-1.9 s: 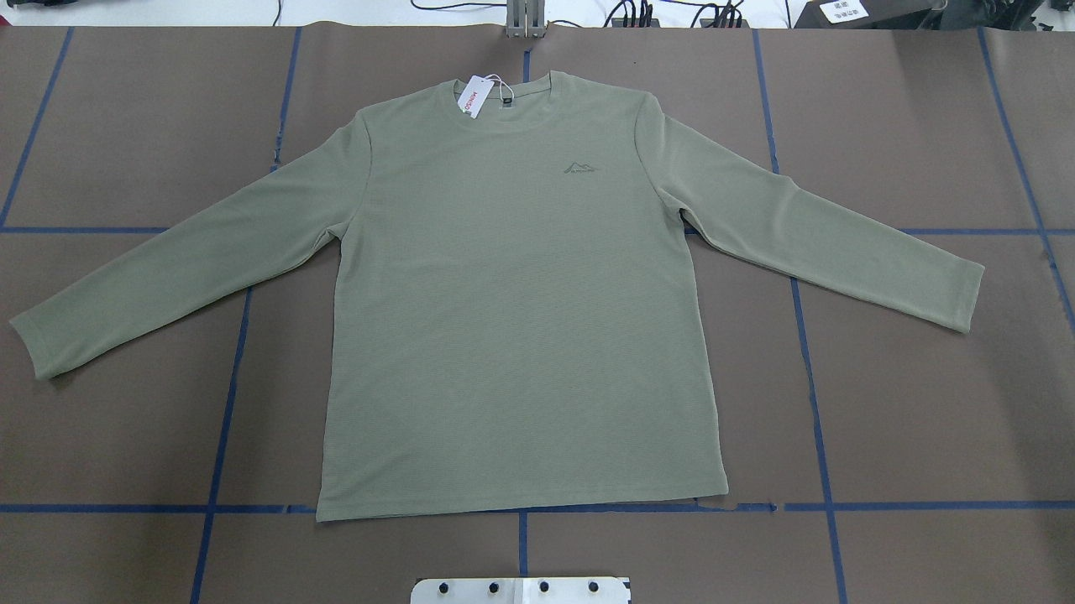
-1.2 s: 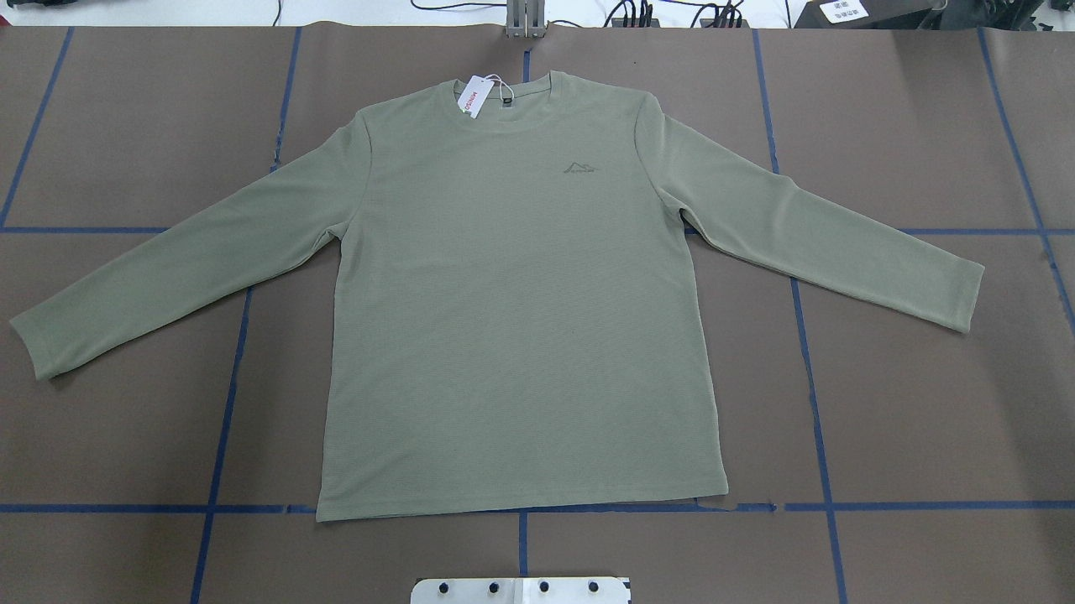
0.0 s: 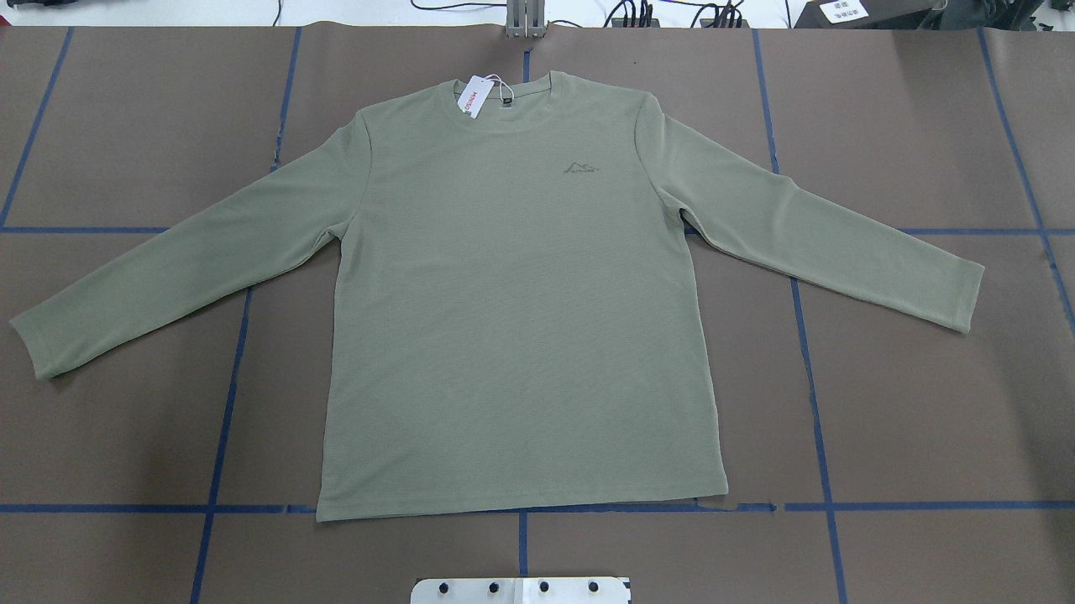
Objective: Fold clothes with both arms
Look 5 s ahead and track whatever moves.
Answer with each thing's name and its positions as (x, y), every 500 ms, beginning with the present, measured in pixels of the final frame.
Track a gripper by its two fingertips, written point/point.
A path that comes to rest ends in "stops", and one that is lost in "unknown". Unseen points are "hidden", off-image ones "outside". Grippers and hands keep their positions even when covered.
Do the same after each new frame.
robot's right gripper: outside (1027, 268)/outside (976, 273)/(1013, 274) (957, 270)/(993, 271) (954, 270)/(989, 271) (957, 270)/(983, 271) (958, 270)/(981, 270) (968, 267)/(968, 267) (961, 251)/(961, 251) (943, 218)/(943, 218) (835, 154)/(836, 154)

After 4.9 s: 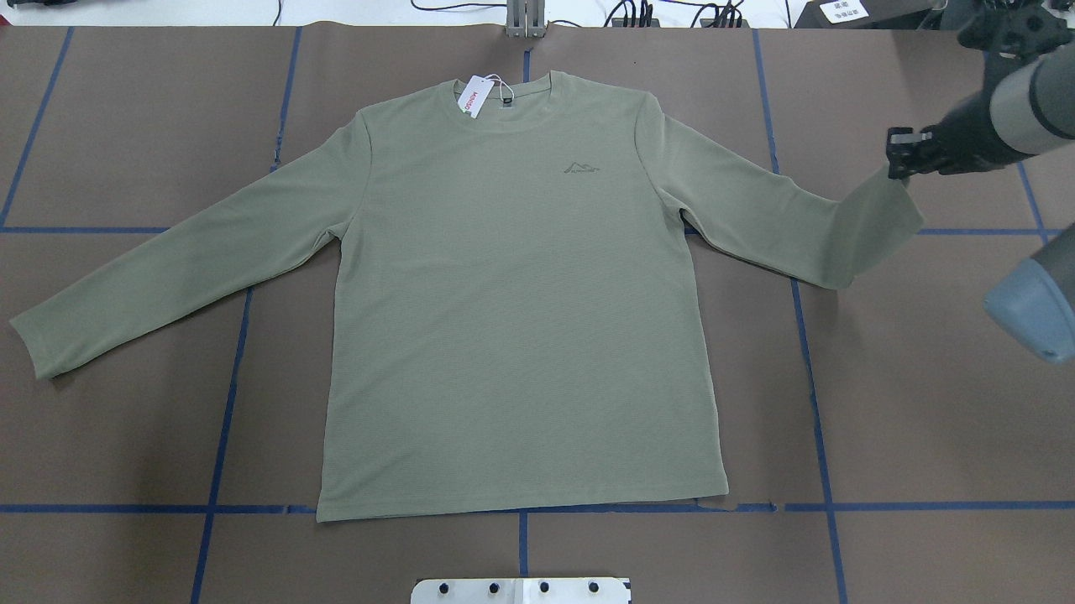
green long-sleeve shirt: (504, 289) (493, 289) (482, 290) (476, 295) stops
robot's right gripper: (884, 171)/(885, 171) (698, 114)/(699, 114) (520, 43)/(520, 43) (408, 100)/(408, 100) (368, 136)/(368, 136) (361, 131)/(361, 131) (343, 120)/(351, 125) (303, 86)/(362, 119) (383, 51)/(455, 73) (621, 54)/(698, 50) (898, 97)/(969, 80)

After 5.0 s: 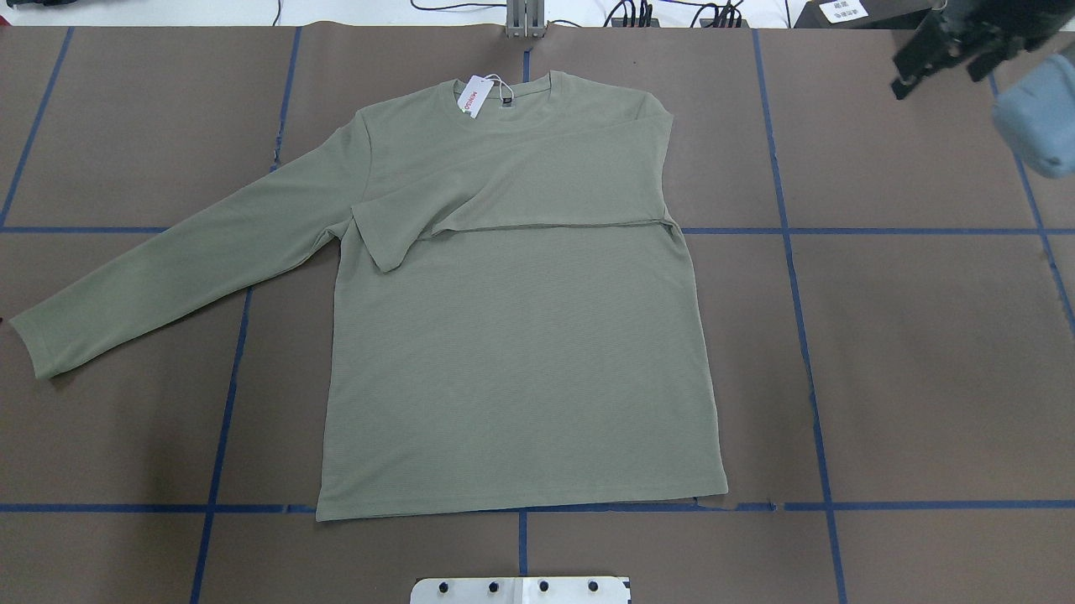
green long-sleeve shirt: (475, 297) (475, 297) (475, 297) (475, 297) (475, 297) (480, 296) (494, 294) (508, 295) (517, 298) stops
robot's left gripper: outside (8, 345)/(55, 382) (15, 360)/(61, 396) (28, 372)/(55, 394) (45, 380)/(46, 381) (59, 325)/(59, 326) (150, 205)/(150, 205) (321, 108)/(322, 108) (518, 110)/(519, 110) (605, 182)/(605, 182) (643, 216)/(644, 216)
robot's right gripper: (897, 96)/(968, 79) (1043, 177)/outside (1055, 187)/outside (1057, 187)/outside (1059, 187)/outside (1064, 193)/outside (1072, 203)/outside outside outside stops

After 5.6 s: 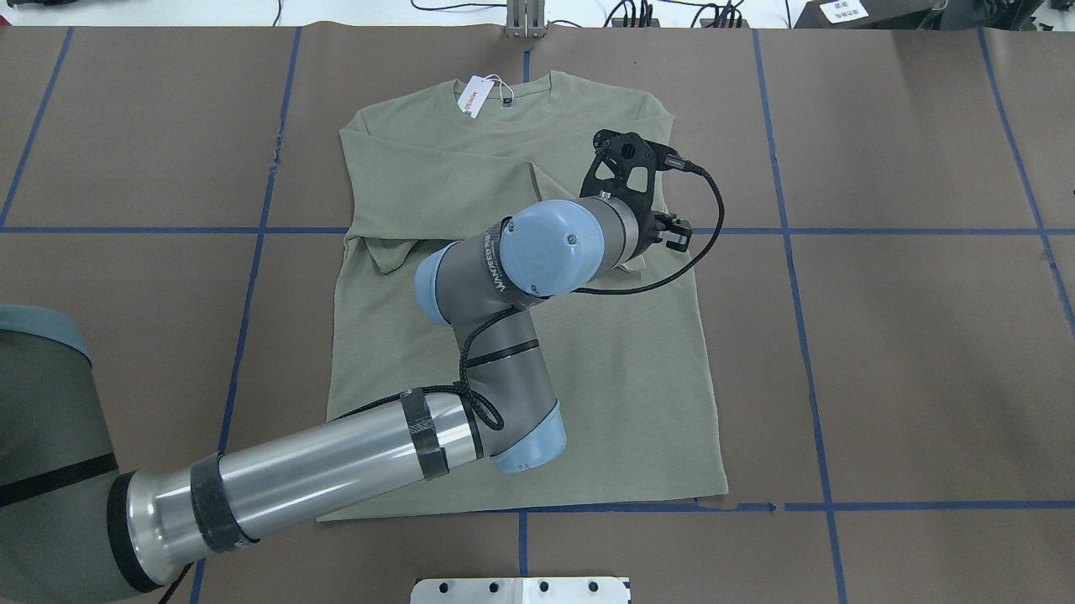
robot's left gripper: (643, 209)/(671, 217) (558, 184)/(617, 203) (398, 140)/(452, 167) (244, 103)/(287, 142) (217, 107)/(258, 147) stops
robot's right gripper: outside (999, 169)/(1066, 150) (750, 171)/(816, 155) (599, 198)/(657, 180) (553, 243)/(599, 223) (557, 263)/(592, 245) (565, 263)/(593, 248) (569, 264)/(592, 252) (571, 265)/(592, 255) (574, 267)/(593, 257) (582, 263)/(586, 261)

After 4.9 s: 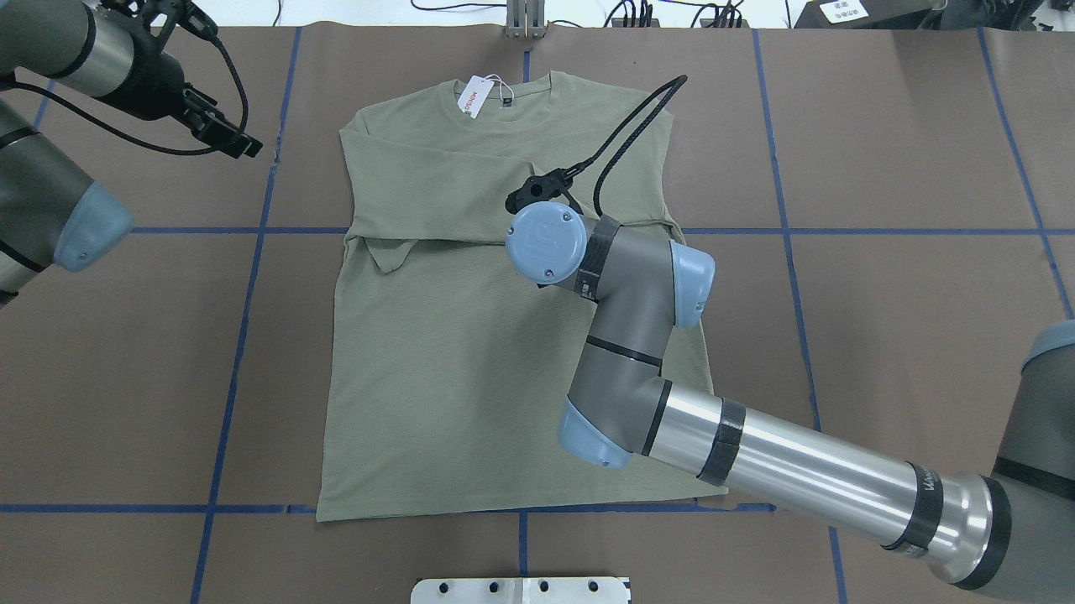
robot's right gripper: (579, 265)/(589, 260) (583, 259)/(583, 259) (588, 240)/(588, 240) (549, 236)/(559, 233) (539, 243)/(560, 235) (549, 240)/(568, 231) (560, 236)/(566, 233) (583, 193)/(584, 193) (623, 161)/(626, 159) (596, 173)/(630, 153) (566, 200)/(616, 177)

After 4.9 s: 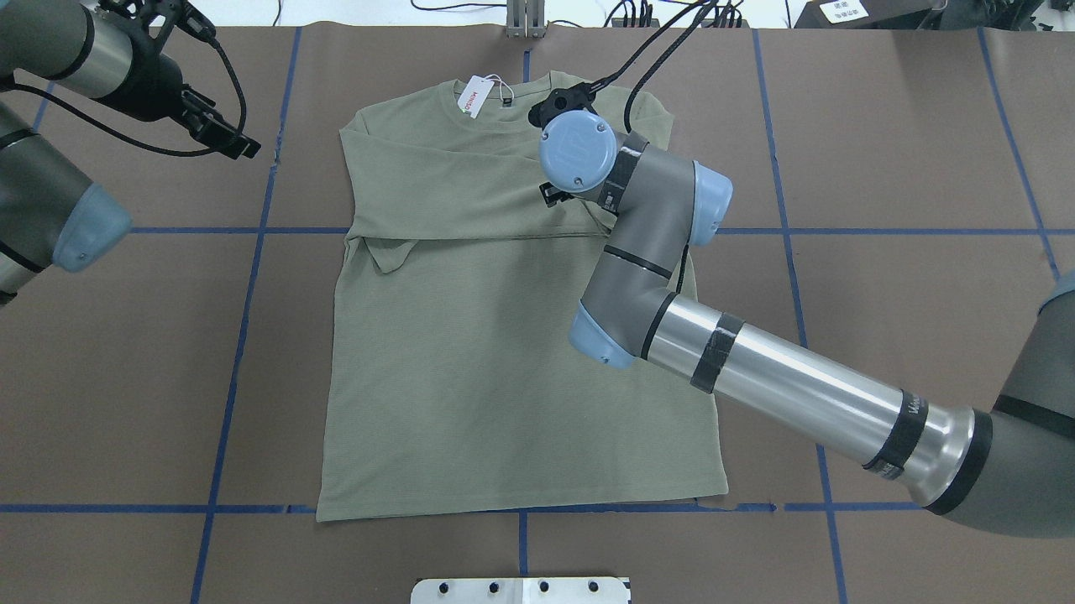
robot's left gripper: (215, 112)/(256, 151) (212, 117)/(252, 156) (209, 120)/(249, 159) (209, 120)/(249, 160) (209, 121)/(249, 160) (209, 121)/(249, 160) (210, 119)/(250, 159) (210, 119)/(250, 158) (210, 117)/(252, 155) (197, 166)/(250, 188) (263, 286)/(321, 288)
robot's right gripper: (570, 191)/(622, 168) (565, 210)/(609, 191) (573, 201)/(593, 192) (573, 197)/(593, 188) (580, 196)/(597, 187) (590, 188)/(590, 188) (616, 174)/(616, 174) (661, 168)/(662, 168) (640, 179)/(675, 160) (621, 206)/(678, 199) (657, 308)/(716, 321)

